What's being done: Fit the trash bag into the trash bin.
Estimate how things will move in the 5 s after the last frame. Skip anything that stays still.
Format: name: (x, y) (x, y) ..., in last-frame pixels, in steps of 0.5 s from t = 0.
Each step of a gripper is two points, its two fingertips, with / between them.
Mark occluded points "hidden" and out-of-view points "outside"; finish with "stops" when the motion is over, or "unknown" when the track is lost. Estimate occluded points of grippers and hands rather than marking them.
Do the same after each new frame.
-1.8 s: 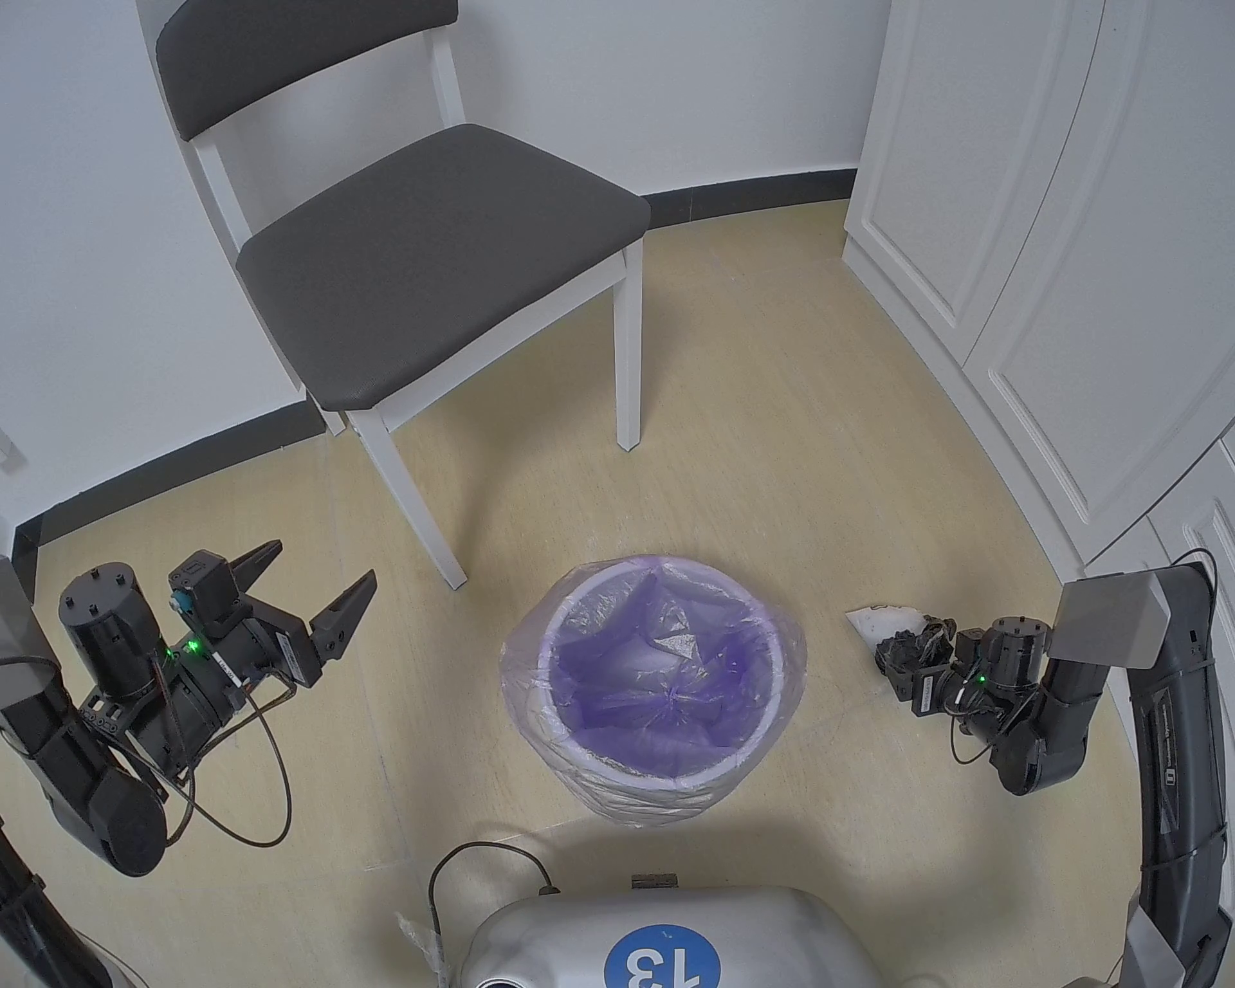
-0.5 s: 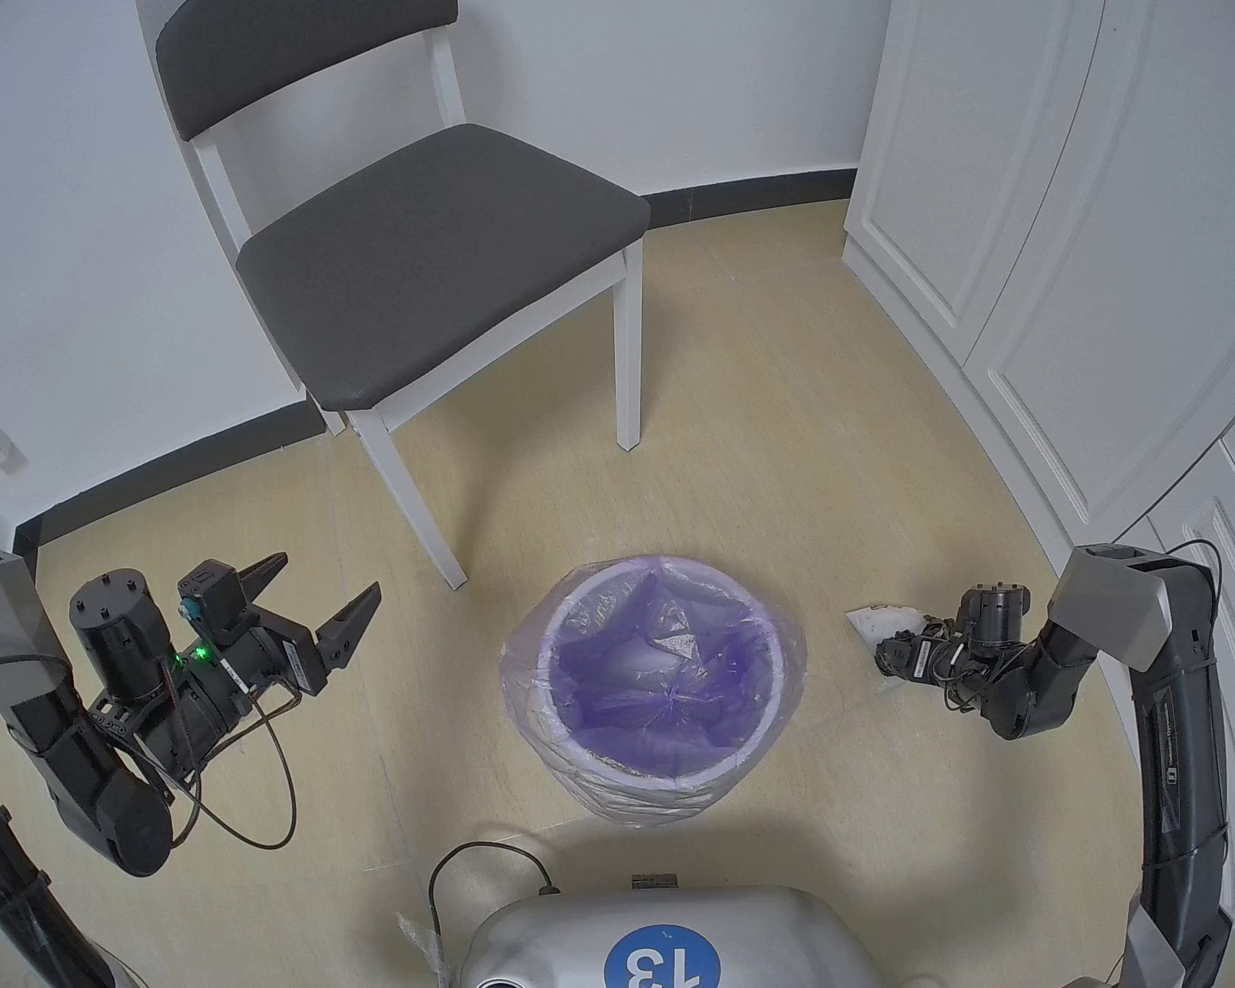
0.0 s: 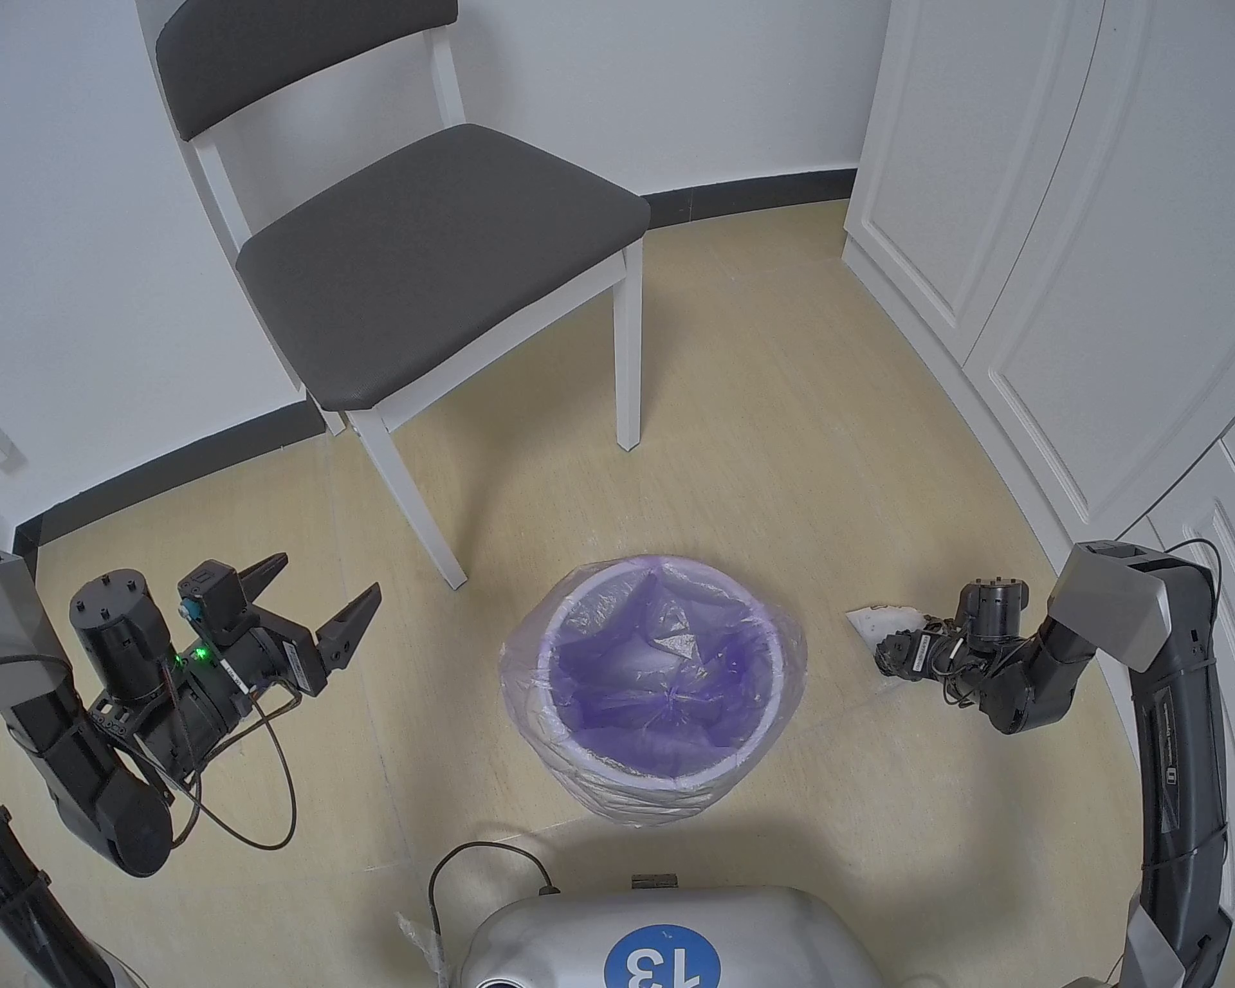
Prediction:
black and white plastic bag bundle: (901, 639) (895, 637) (890, 637) (876, 626) (858, 632) (841, 595) (819, 539) (768, 545) (702, 596) (676, 614) (667, 642)
robot's left gripper: (289, 564)/(378, 598) (292, 568)/(382, 605) (293, 571)/(382, 609) (291, 564)/(381, 602) (286, 547)/(379, 589) (298, 534)/(397, 587) (278, 515)/(379, 572) (301, 538)/(402, 600) (290, 544)/(390, 611) (264, 504)/(368, 591) (238, 475)/(345, 563)
robot's right gripper: (890, 637)/(950, 652) (919, 644)/(923, 645) (916, 644)/(919, 645) (901, 647)/(904, 647) (882, 664)/(886, 662) (872, 601)/(875, 599) (869, 518)/(872, 516) (812, 591)/(817, 587) (752, 607)/(756, 603) (719, 625)/(723, 622) (699, 639)/(703, 635)

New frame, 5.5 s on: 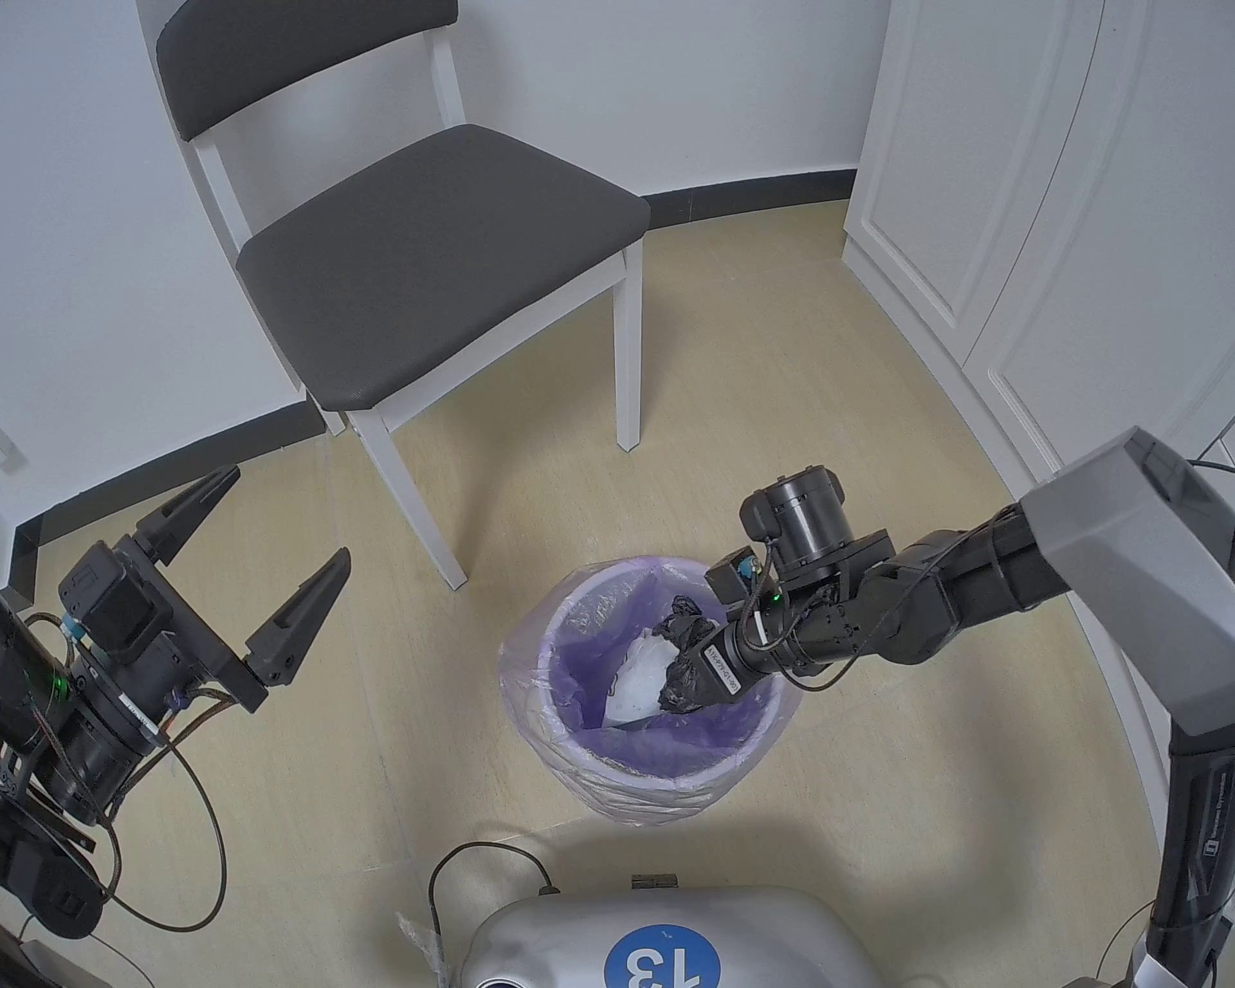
black and white plastic bag bundle: (664, 666) (654, 679) (656, 693) (666, 696) (675, 698) (684, 700) stops
robot's left gripper: (242, 480)/(348, 568) (252, 492)/(357, 578) (253, 494)/(358, 580) (242, 486)/(349, 576) (240, 486)/(346, 576) (239, 485)/(345, 574) (252, 505)/(358, 597) (273, 532)/(375, 617) (353, 607)/(441, 664) (428, 639)/(503, 670) (460, 658)/(526, 681)
robot's right gripper: (694, 654)/(697, 651) (678, 667)/(682, 665) (677, 682)/(681, 679) (695, 667)/(698, 663) (694, 656)/(697, 652) (658, 685)/(726, 615) (766, 683)/(819, 604) (808, 675)/(859, 605) (780, 655)/(836, 599) (775, 671)/(830, 618) (780, 675)/(835, 620)

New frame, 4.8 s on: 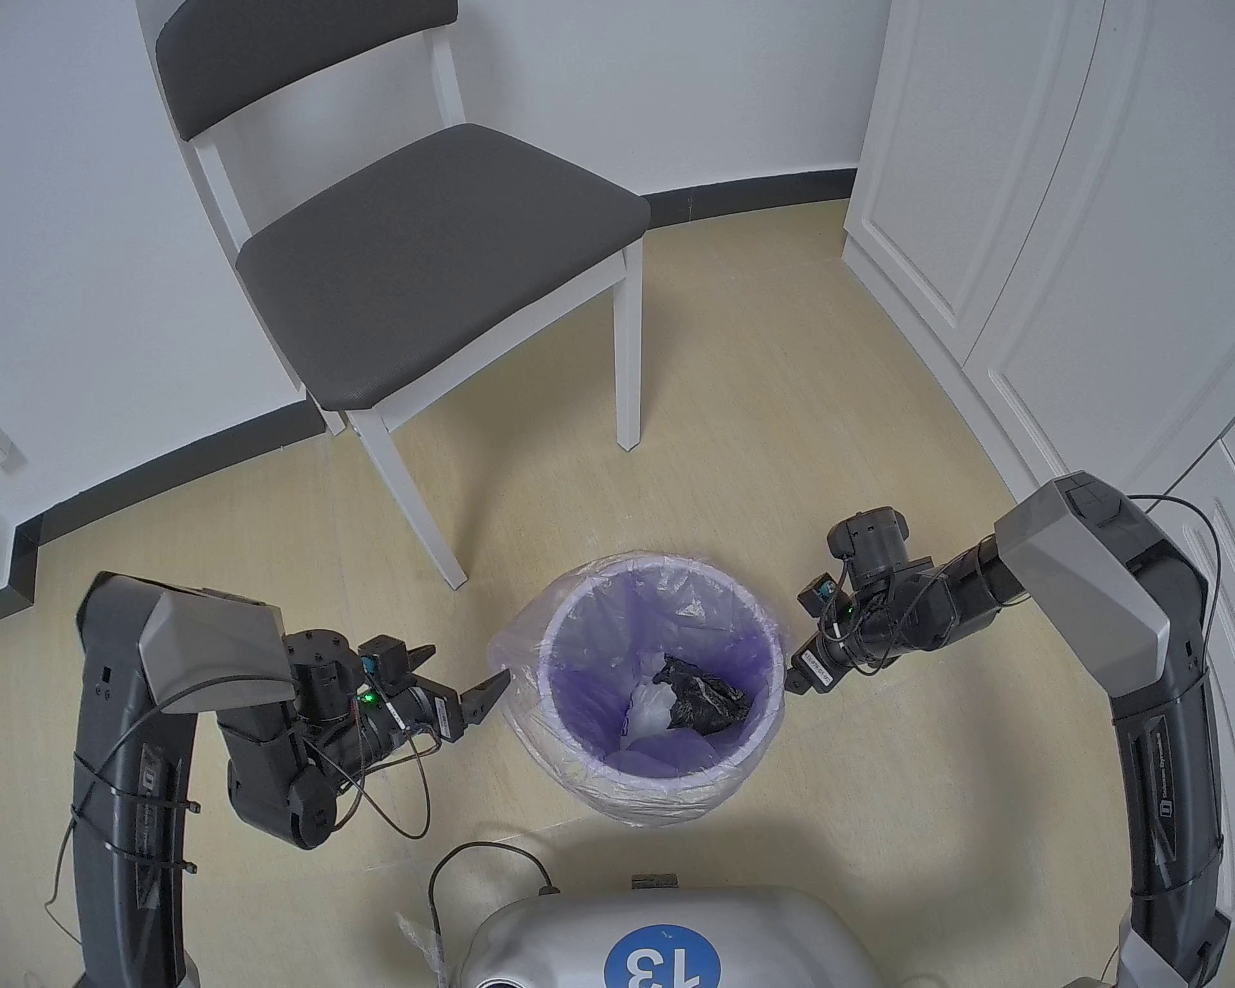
robot's left gripper: (442, 654)/(512, 680) (476, 668)/(540, 686) (467, 662)/(533, 683) (386, 646)/(459, 668) (256, 539)/(334, 555) (116, 470)/(190, 477) outside/(36, 450) outside outside (11, 785)/(101, 876) (61, 823)/(152, 874)
robot's right gripper: (778, 678)/(833, 623) (780, 672)/(836, 617) (785, 680)/(840, 626) (844, 639)/(913, 587) (977, 489)/(1058, 473) (1130, 342)/(1202, 354) outside outside outside outside (1211, 774)/outside

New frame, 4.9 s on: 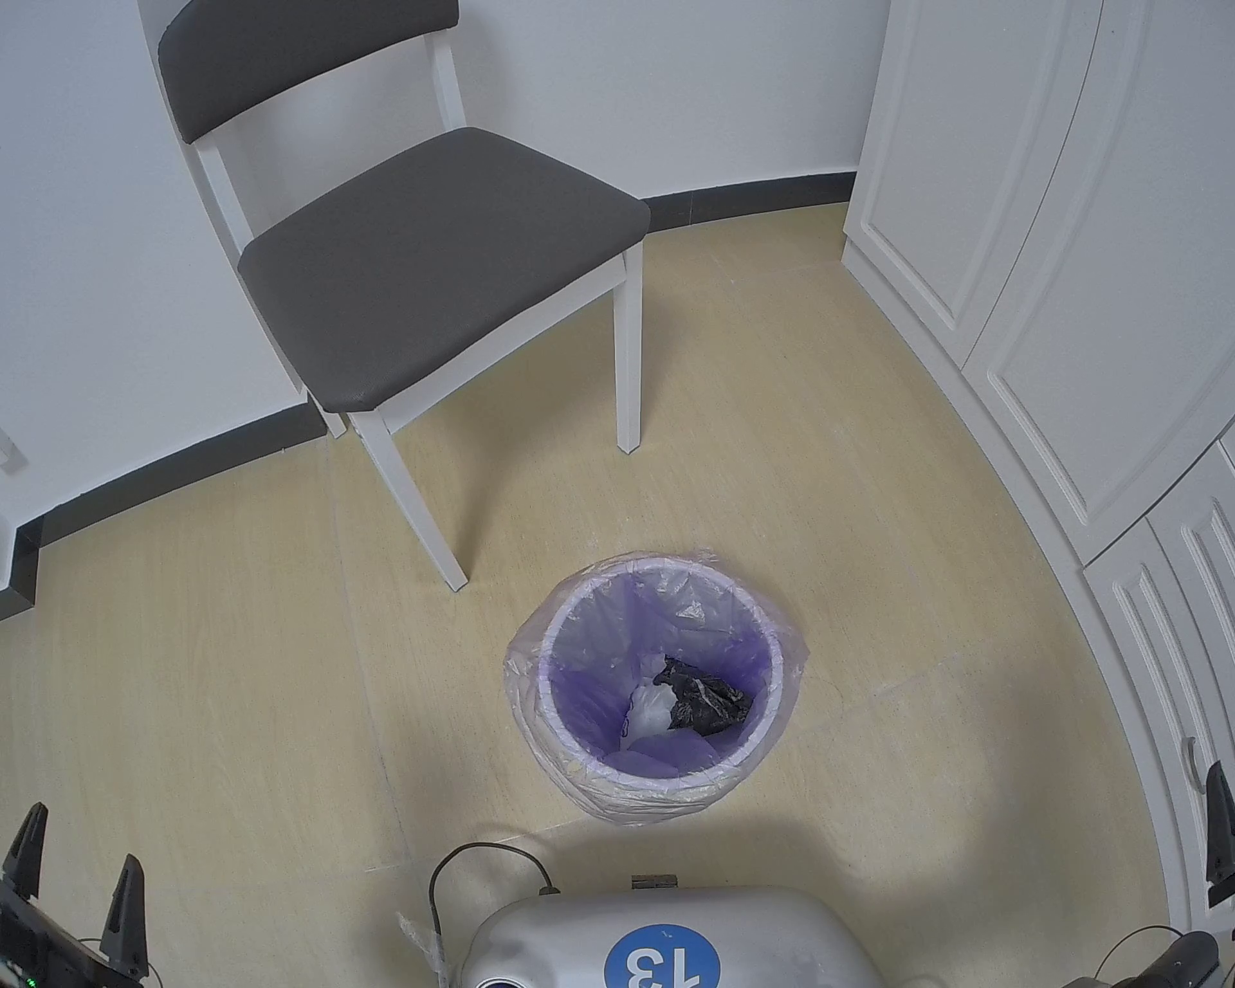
robot's right gripper: (1218, 765)/outside (1197, 794)/outside (1172, 823)/(1233, 772) (1155, 841)/outside (1169, 823)/(1234, 783) stops

